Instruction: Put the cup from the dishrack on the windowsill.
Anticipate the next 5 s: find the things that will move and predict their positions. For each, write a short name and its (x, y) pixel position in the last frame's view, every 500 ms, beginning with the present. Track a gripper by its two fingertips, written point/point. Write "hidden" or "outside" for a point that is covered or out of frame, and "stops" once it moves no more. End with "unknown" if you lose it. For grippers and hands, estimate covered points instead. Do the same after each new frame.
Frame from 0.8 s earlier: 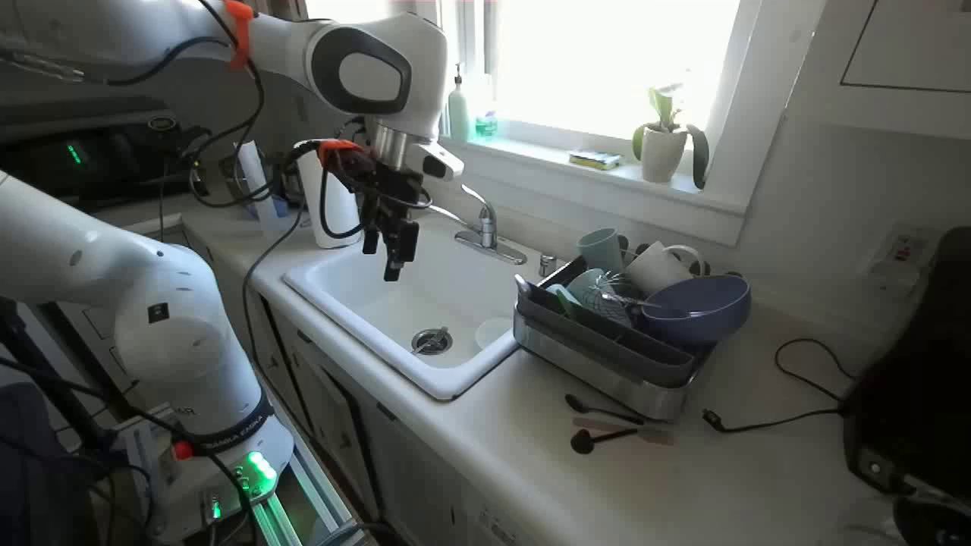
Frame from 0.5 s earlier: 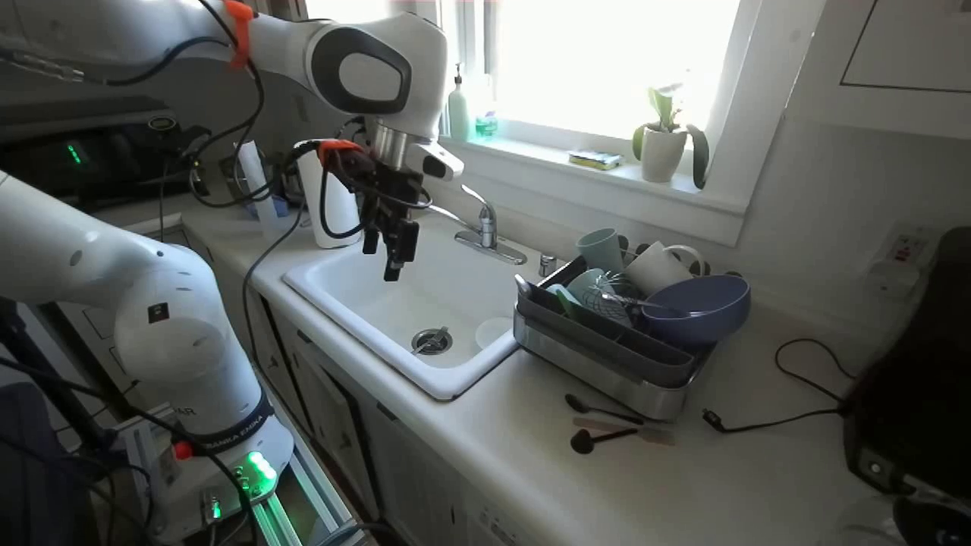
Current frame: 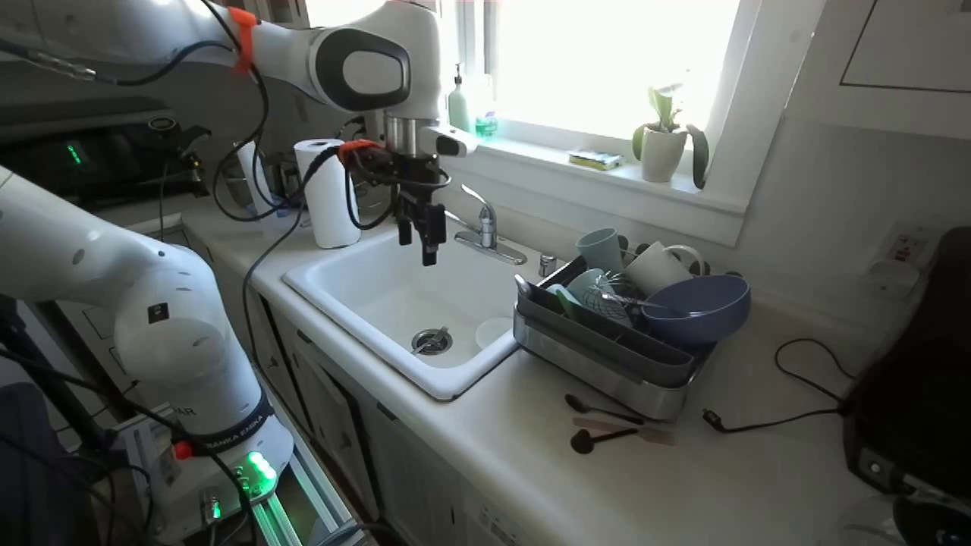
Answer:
light blue cup: (604, 256) (604, 256) (604, 256) (604, 256) (604, 256) (604, 256) (604, 260) (603, 249) (599, 223) (581, 164) (538, 114)
gripper: (428, 265)/(407, 246) (503, 233)/(480, 224) (561, 233)/(539, 222) (578, 236)/(556, 224) (590, 232)/(567, 220) (610, 238)/(588, 225) (612, 248)/(600, 240) (613, 245)/(612, 244) (610, 214)/(609, 213) (590, 152)/(589, 152) (549, 101)/(548, 100)

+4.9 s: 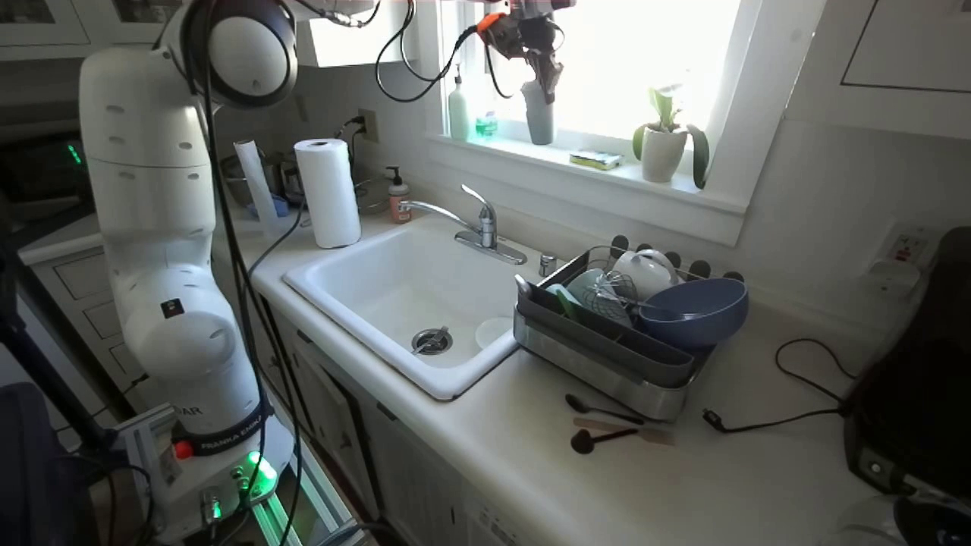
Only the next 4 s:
light blue cup: (539, 114) (536, 118) (537, 122) (539, 126) (548, 128) (552, 129) stops
gripper: (552, 103)/(551, 102) (546, 111)/(546, 110) (547, 110)/(547, 109) (546, 121)/(546, 120) (554, 122)/(554, 121) (557, 124)/(557, 123) (557, 129)/(556, 121) (562, 122)/(559, 104) (558, 105)/(551, 85)

